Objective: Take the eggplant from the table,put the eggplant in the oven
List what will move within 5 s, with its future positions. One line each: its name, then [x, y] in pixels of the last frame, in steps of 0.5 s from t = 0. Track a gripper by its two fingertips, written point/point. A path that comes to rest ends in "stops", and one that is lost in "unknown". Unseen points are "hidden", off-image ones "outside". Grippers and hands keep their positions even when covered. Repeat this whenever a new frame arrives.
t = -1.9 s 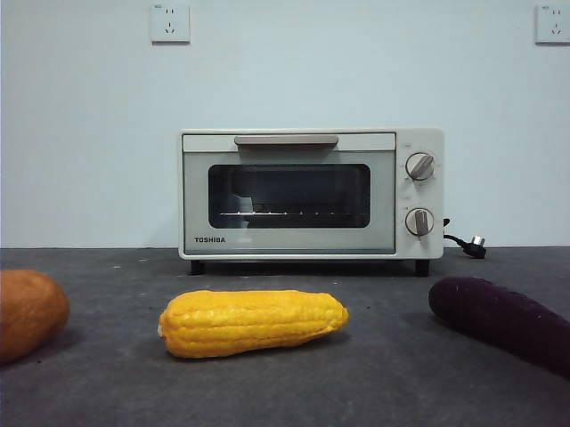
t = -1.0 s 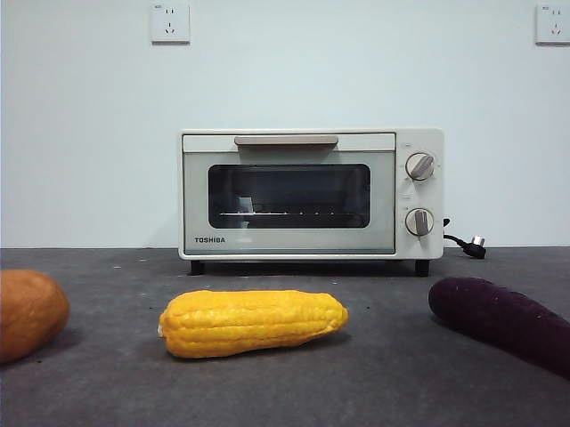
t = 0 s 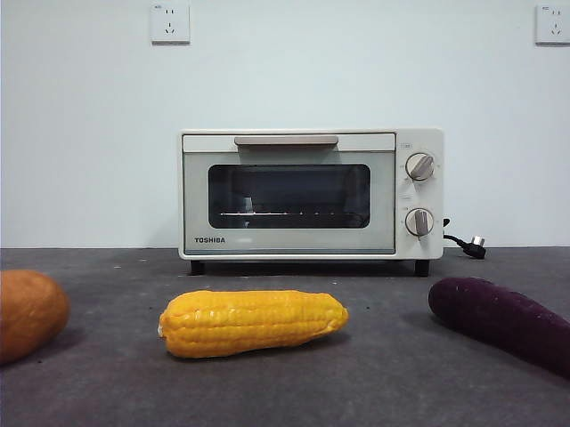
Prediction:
left gripper: outside outside outside outside outside outside [224, 78]/[226, 76] [243, 103]/[245, 100] [262, 122]/[264, 119] [270, 133]/[271, 132] [283, 135]/[285, 133]

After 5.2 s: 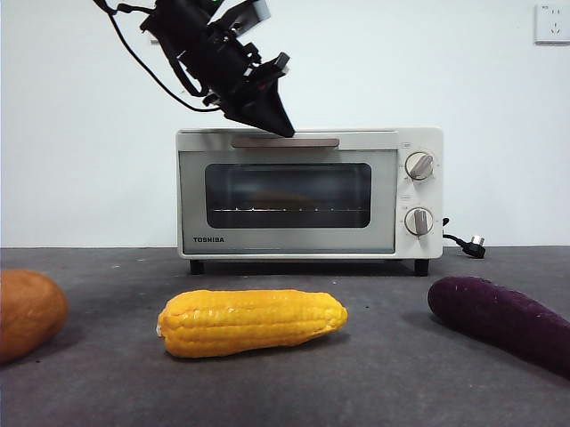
purple eggplant: [506, 324] [506, 324] [506, 324] [506, 324] [506, 324] [506, 324] [506, 324] [506, 324] [505, 324] [497, 323] [486, 286]
oven door with glass window: [288, 192] [288, 199] [286, 255] [286, 261] stops
left gripper: [290, 136]/[293, 133] [327, 159]/[330, 156] [377, 150]/[380, 146] [309, 44]/[312, 42] outside outside outside outside outside outside outside
right gripper: outside outside outside outside outside [514, 59]/[521, 55] [528, 193]/[536, 188] [542, 296]/[554, 283] [526, 352]/[557, 331] [538, 360]/[556, 345] [529, 319]/[546, 305]

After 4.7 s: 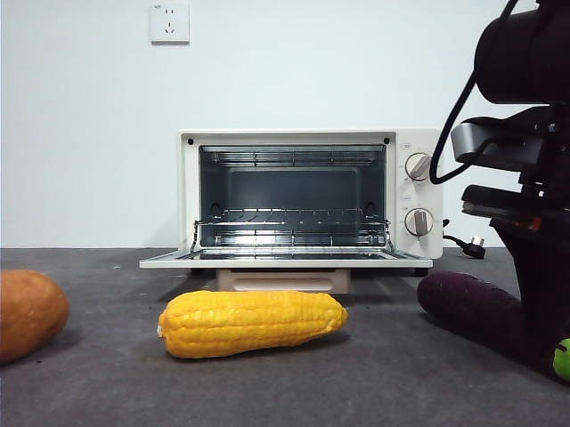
purple eggplant: [493, 319] [477, 257] [384, 198] [306, 155] [293, 168] [329, 178] [333, 204] stops
right gripper: [535, 359]/[553, 343] [521, 283]/[538, 271] [408, 214]/[433, 213] [311, 163]/[341, 171] [287, 174]/[306, 185] [313, 182]/[331, 194] [314, 178]/[348, 196] [318, 167]/[354, 186] [371, 56]/[413, 73] outside outside

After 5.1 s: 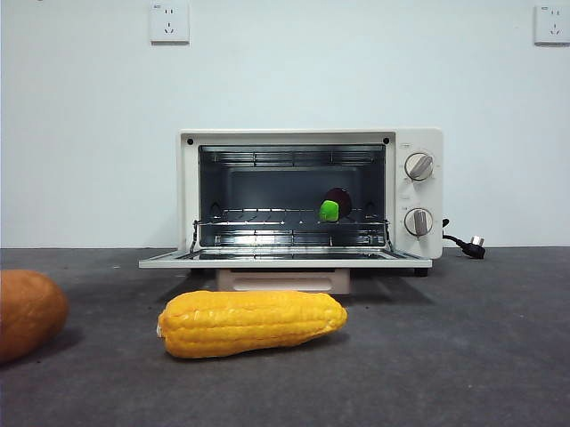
oven door with glass window: [286, 261] [286, 261] [286, 261] [286, 261] [286, 261] [287, 227] [288, 203] [289, 194] stops
left gripper: outside [91, 82]/[93, 79] [92, 182]/[94, 179] [114, 264]/[115, 262] [160, 288]/[163, 285] [172, 243]/[174, 239] [184, 182]/[185, 179] [187, 147]/[189, 144] [168, 90]/[170, 87] [135, 13]/[137, 11] outside

